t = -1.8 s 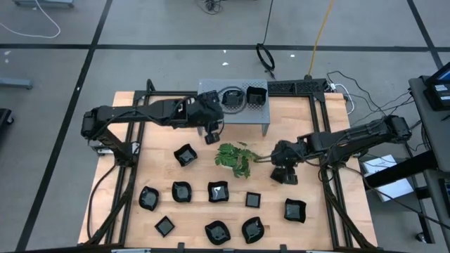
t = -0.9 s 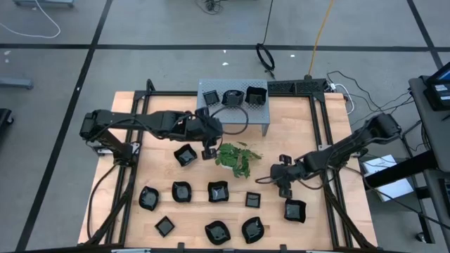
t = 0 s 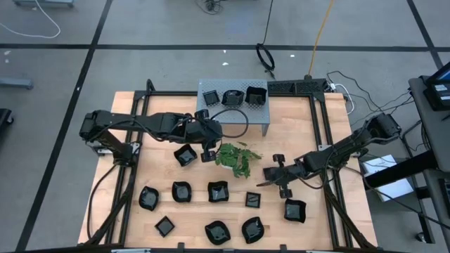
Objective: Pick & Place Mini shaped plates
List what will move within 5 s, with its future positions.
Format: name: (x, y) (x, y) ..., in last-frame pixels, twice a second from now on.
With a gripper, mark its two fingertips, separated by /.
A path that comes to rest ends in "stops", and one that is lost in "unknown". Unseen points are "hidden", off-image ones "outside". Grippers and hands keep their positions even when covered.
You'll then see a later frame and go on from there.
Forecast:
robot's left gripper: (219, 133)/(220, 139) (219, 134)/(220, 141) (216, 145)/(216, 152) (216, 145)/(217, 151) (213, 146)/(215, 152) (209, 154)/(211, 159) (207, 159)/(209, 164) (200, 148)/(202, 154) stops
robot's right gripper: (268, 180)/(268, 180) (261, 181)/(261, 180) (260, 179)/(259, 173) (263, 155)/(263, 148) (258, 146)/(258, 139) (244, 180)/(243, 173) (226, 199)/(224, 191) (219, 202)/(218, 195) (220, 205)/(219, 198) (222, 205)/(221, 198) (227, 204)/(224, 198)

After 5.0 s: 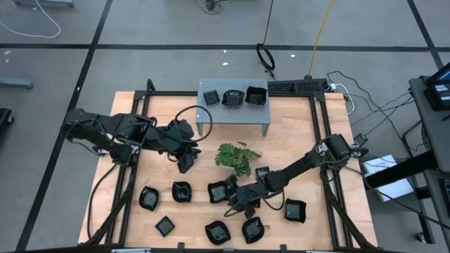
black wavy-edged plate: (219, 192) (219, 190) (218, 191) (226, 169) (234, 146) (243, 123) (253, 100) (255, 96) stops
robot's right gripper: (227, 204)/(224, 198) (227, 197)/(224, 194) (226, 198)/(226, 198) (223, 196)/(223, 196) (232, 169)/(232, 169) (259, 103)/(259, 103) (258, 102)/(258, 102) (257, 104)/(258, 102) (261, 122)/(262, 116) (273, 178)/(272, 171) (294, 198)/(294, 191)

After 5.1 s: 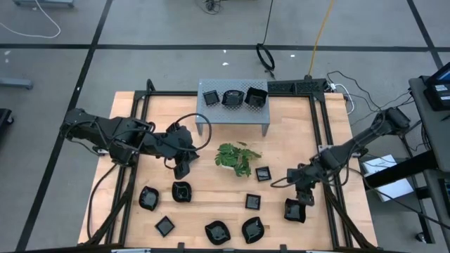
black wavy-edged plate: (295, 210) (295, 210) (294, 210) (289, 208) (268, 180) (262, 117) (258, 96) stops
robot's left gripper: (198, 150)/(200, 156) (198, 147)/(200, 153) (198, 145)/(200, 151) (198, 145)/(200, 151) (198, 145)/(200, 151) (199, 144)/(200, 150) (199, 140)/(201, 146) (199, 139)/(201, 145) (199, 139)/(201, 145) (199, 141)/(201, 147) (203, 148)/(205, 155)
robot's right gripper: (296, 199)/(297, 192) (297, 206)/(296, 200) (295, 207)/(294, 203) (288, 204)/(288, 204) (267, 172)/(267, 172) (266, 107)/(266, 107) (263, 86)/(263, 86) (262, 87)/(263, 85) (263, 112)/(263, 106) (268, 165)/(267, 160) (268, 182)/(266, 176)

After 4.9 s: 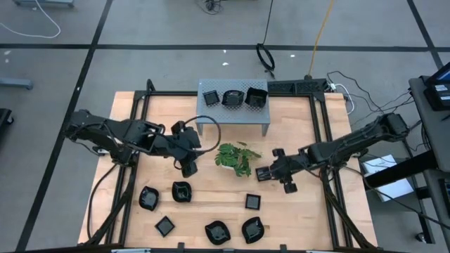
small black square plate: (263, 174) (263, 174) (262, 174) (252, 179) (232, 188) (221, 191) (221, 191) (221, 191) hidden hidden hidden
robot's left gripper: (203, 147)/(204, 153) (206, 153)/(208, 159) (206, 154)/(207, 160) (206, 154)/(207, 160) (208, 154)/(210, 160) (208, 160)/(209, 166) (209, 174)/(209, 181) (214, 183)/(213, 189) (215, 194)/(212, 199) (218, 195)/(214, 198) (215, 199)/(215, 199)
robot's right gripper: (271, 179)/(269, 174) (266, 185)/(264, 179) (258, 181)/(258, 179) (249, 183)/(249, 183) (231, 192)/(231, 192) (221, 195)/(221, 193) (233, 199)/(232, 192) (257, 184)/(256, 177) (267, 179)/(266, 172) (271, 177)/(270, 170) (271, 177)/(270, 170)

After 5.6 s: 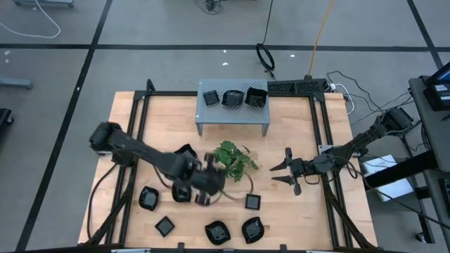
small black square plate: (219, 174) (212, 112) hidden hidden hidden hidden (209, 106) stops
robot's left gripper: (220, 180)/(220, 180) (215, 115)/(215, 116) (214, 98)/(214, 99) (216, 100)/(216, 101) (205, 98)/(207, 101) (203, 99)/(201, 105) (206, 101)/(204, 104) stops

